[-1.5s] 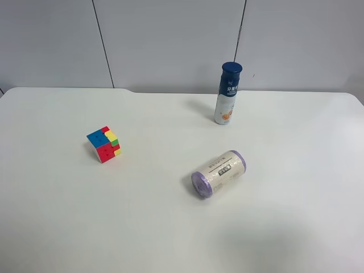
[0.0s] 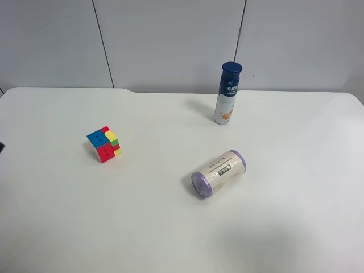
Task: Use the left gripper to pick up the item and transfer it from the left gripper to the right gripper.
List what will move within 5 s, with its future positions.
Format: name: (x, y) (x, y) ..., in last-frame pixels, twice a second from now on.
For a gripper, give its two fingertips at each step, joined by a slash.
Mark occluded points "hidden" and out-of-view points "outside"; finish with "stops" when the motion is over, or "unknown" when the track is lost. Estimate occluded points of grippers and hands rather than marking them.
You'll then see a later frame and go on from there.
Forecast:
multicolored Rubik's cube: (104, 144) (104, 144) (104, 144) (104, 144) (104, 144) (104, 144) (105, 140) (106, 126) (103, 124) (118, 134) (152, 142)
left gripper: outside outside outside (113, 158)/(106, 130) (111, 161)/(105, 132) (110, 162)/(105, 134) (109, 153)/(105, 133) (110, 140)/(105, 119) (109, 141)/(103, 114) (125, 155)/(118, 122) (160, 165)/(152, 127)

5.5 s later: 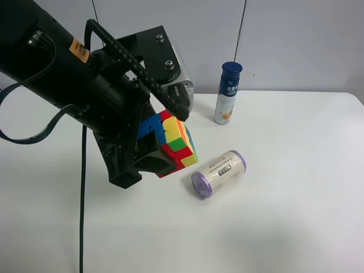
multicolored Rubik's cube: (167, 143) (167, 143) (167, 143) (167, 143) (167, 143) (170, 143) (182, 142) (185, 134) (184, 131) (185, 128) (186, 128)
left gripper: (176, 168)/(167, 127) (176, 168)/(167, 127) (176, 168)/(167, 127) (176, 168)/(167, 127) (176, 167)/(167, 126) (178, 167)/(169, 126) (191, 166)/(180, 124) (195, 158)/(183, 117) (196, 157)/(182, 112) (197, 158)/(181, 106) (197, 157)/(177, 89)
right gripper: outside outside (285, 117)/(325, 138) (207, 109)/(238, 145) (187, 103)/(219, 147) (170, 109)/(201, 149) (157, 111)/(190, 148) (159, 110)/(190, 143) (165, 113)/(189, 138) (169, 115)/(188, 134) (169, 116)/(189, 133)

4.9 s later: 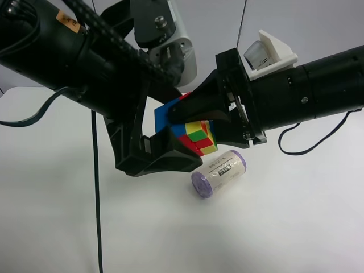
multicolored Rubik's cube: (186, 128) (186, 128) (188, 131) (189, 133) (190, 133) (190, 132) (191, 131) (193, 132) (221, 124) (279, 106) (305, 114)
left gripper: (202, 163)/(182, 96) (165, 126)/(146, 54) (33, 118)/(20, 61) outside outside outside outside outside outside outside outside
right gripper: (169, 115)/(189, 133) (170, 116)/(189, 133) (171, 119)/(191, 136) (172, 122)/(192, 137) (172, 122)/(193, 137) (173, 120)/(193, 136) (173, 120)/(193, 135) (175, 122)/(196, 136) (203, 117)/(229, 124) (260, 103)/(292, 101) (286, 113)/(318, 108)

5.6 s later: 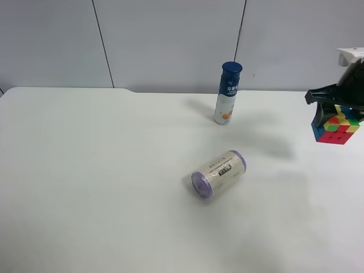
multicolored Rubik's cube: (336, 123) (313, 131) (294, 136) (286, 137) (286, 137) (278, 147) stops
right gripper: (317, 124)/(349, 118) (297, 132)/(326, 125) (280, 137)/(307, 130) (272, 138)/(298, 131) (271, 138)/(297, 131) (264, 141)/(299, 134) (268, 132)/(308, 122) (298, 112)/(348, 100) (344, 94)/(363, 82) outside outside

